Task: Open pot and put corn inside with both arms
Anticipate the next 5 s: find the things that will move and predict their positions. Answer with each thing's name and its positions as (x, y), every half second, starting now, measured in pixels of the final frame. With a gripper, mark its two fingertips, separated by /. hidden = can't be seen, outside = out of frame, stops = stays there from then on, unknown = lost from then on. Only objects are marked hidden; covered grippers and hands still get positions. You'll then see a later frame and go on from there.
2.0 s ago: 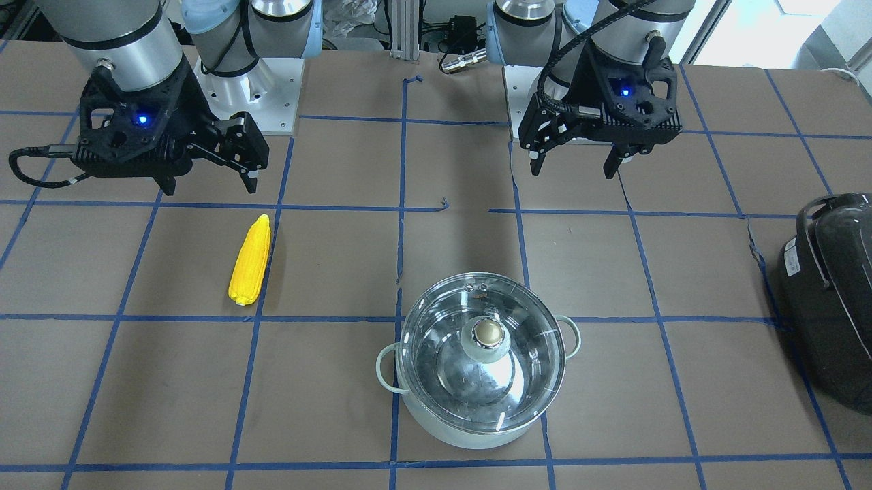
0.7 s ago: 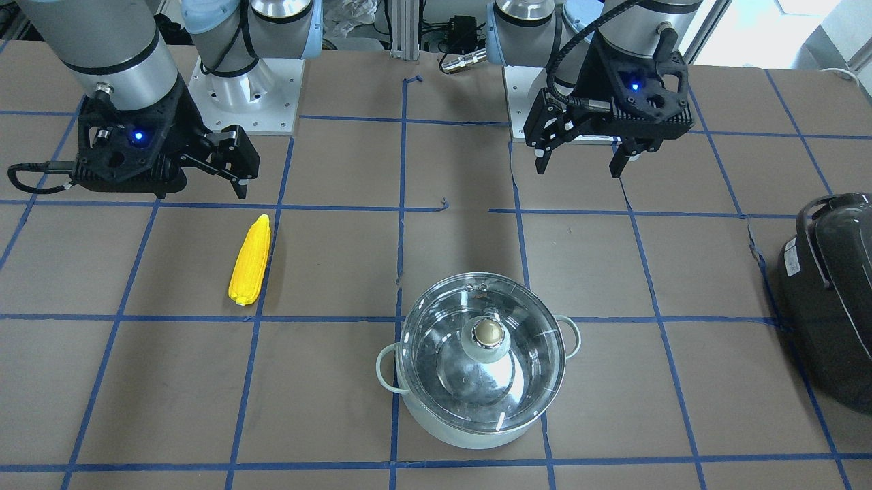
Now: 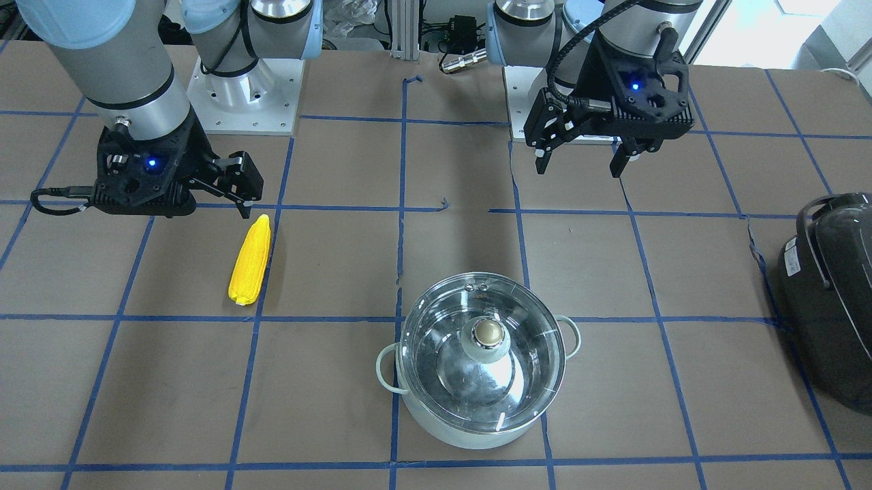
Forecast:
yellow corn cob: (249, 260) (249, 260) (249, 260) (249, 260) (249, 260) (253, 261) (241, 261) (233, 260) (260, 263) (288, 266) (330, 277)
glass pot lid: (482, 350) (482, 350) (482, 350) (482, 350) (482, 350) (482, 350) (482, 350) (487, 350) (524, 352) (560, 354) (597, 352)
robot's left gripper: (609, 174)/(542, 170) (609, 174)/(542, 170) (609, 174)/(541, 170) (606, 175)/(539, 171) (601, 217)/(535, 215) (569, 301)/(507, 305) (524, 330)/(463, 336) (508, 335)/(461, 339) (502, 338)/(469, 341) (560, 342)/(526, 345) (665, 337)/(633, 336)
robot's right gripper: (244, 210)/(174, 209) (242, 218)/(174, 216) (255, 251)/(199, 248) (274, 265)/(226, 260) (274, 271)/(229, 265) (264, 272)/(242, 270) (255, 277)/(236, 275) (239, 274)/(217, 272) (254, 275)/(229, 274) (286, 275)/(262, 275) (405, 301)/(381, 300)

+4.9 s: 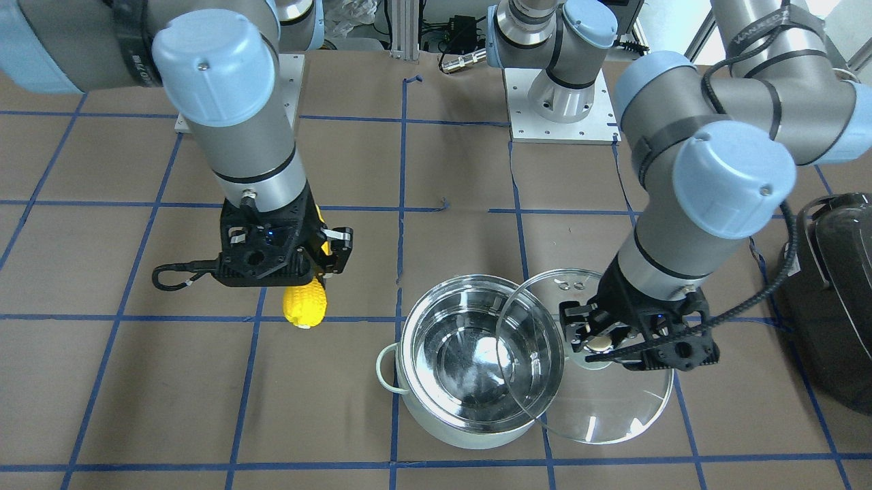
yellow corn cob: (308, 268) (384, 300) (459, 331) (480, 349) (477, 361) stops
glass pot lid: (586, 355) (624, 345) (662, 335) (665, 331) (654, 329) stops
robot's left gripper: (638, 340)/(605, 341) (700, 336)/(669, 330) (696, 331)/(668, 325) (672, 321)/(646, 316) (686, 324)/(642, 313) (696, 317)/(641, 304) (640, 251)/(576, 241) (630, 185)/(562, 177) (630, 171)/(561, 164) stops
robot's right gripper: (362, 290)/(338, 290) (482, 323)/(459, 321) (490, 343)/(469, 340) (490, 355)/(468, 352) (507, 350)/(455, 344) (486, 322)/(422, 317) (356, 264)/(281, 263) (268, 181)/(191, 184) (272, 176)/(199, 180) (271, 181)/(198, 185) (268, 183)/(195, 186)

